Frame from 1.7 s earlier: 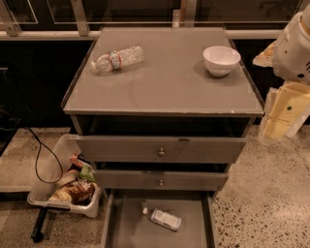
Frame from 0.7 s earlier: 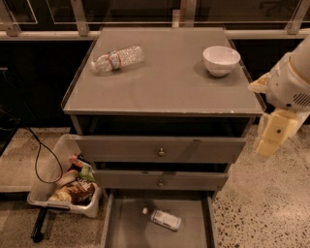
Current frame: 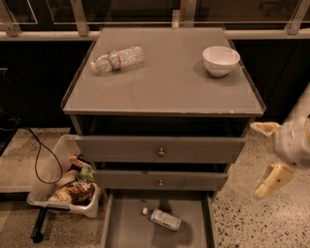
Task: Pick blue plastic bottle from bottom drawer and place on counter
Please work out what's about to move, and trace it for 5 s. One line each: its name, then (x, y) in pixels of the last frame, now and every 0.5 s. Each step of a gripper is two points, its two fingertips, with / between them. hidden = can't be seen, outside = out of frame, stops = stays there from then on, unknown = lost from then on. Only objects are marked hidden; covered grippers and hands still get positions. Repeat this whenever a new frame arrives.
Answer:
robot gripper with yellow fingers: (251, 125)/(256, 196) (251, 130)/(251, 200) (246, 143)/(242, 209) (240, 159)/(232, 220) (234, 169)/(224, 226) (229, 176)/(217, 229) (219, 179)/(208, 232) (206, 180)/(197, 232) (195, 185)/(186, 232) (188, 191)/(178, 234) (185, 194)/(175, 237)

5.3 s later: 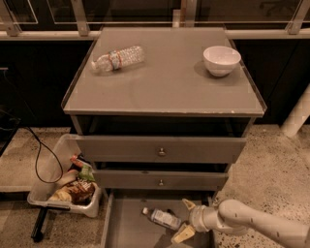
blue plastic bottle with white label: (163, 219) (163, 219) (163, 219) (163, 219) (163, 219) (163, 219) (162, 219) (163, 220) (165, 220) (172, 223) (179, 224)
robot gripper with yellow fingers: (183, 200)/(172, 241) (181, 205)/(169, 244) (179, 207)/(166, 244) (176, 207)/(164, 243) (173, 208)/(162, 240) (170, 209)/(162, 234) (169, 213)/(163, 229) (169, 213)/(164, 229) (171, 213)/(167, 229) (179, 216)/(174, 233) (185, 216)/(182, 234)

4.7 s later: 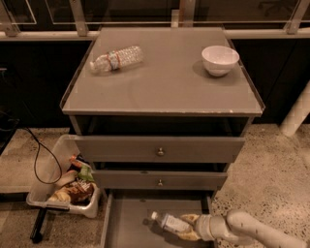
blue plastic bottle with white label: (175, 224) (181, 223) (188, 222) (192, 210) (195, 198) (199, 192) (206, 182) (212, 167) (213, 146) (213, 128) (209, 114)
robot gripper with yellow fingers: (181, 217)/(177, 234) (187, 215)/(184, 234) (193, 214)/(191, 234) (198, 201)/(196, 222) (202, 188)/(201, 210) (205, 182)/(205, 205) (213, 172)/(212, 196) (220, 156)/(219, 181) (222, 134)/(221, 161) (222, 115)/(222, 143) (218, 100)/(218, 129)

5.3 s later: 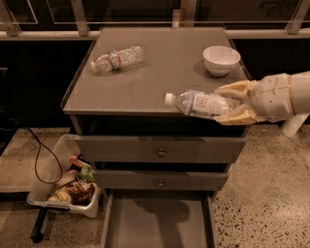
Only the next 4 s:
blue plastic bottle with white label: (206, 105) (197, 79) (185, 63) (165, 67) (155, 72) (159, 75) (164, 77) (163, 78) (162, 80)
robot gripper with yellow fingers: (215, 91)/(215, 119) (208, 66)/(205, 92) (195, 51)/(190, 73) (175, 55)/(171, 76) (165, 61)/(160, 80) (168, 64)/(162, 81) (172, 67)/(166, 83) (171, 67)/(165, 83) (170, 68)/(164, 85)

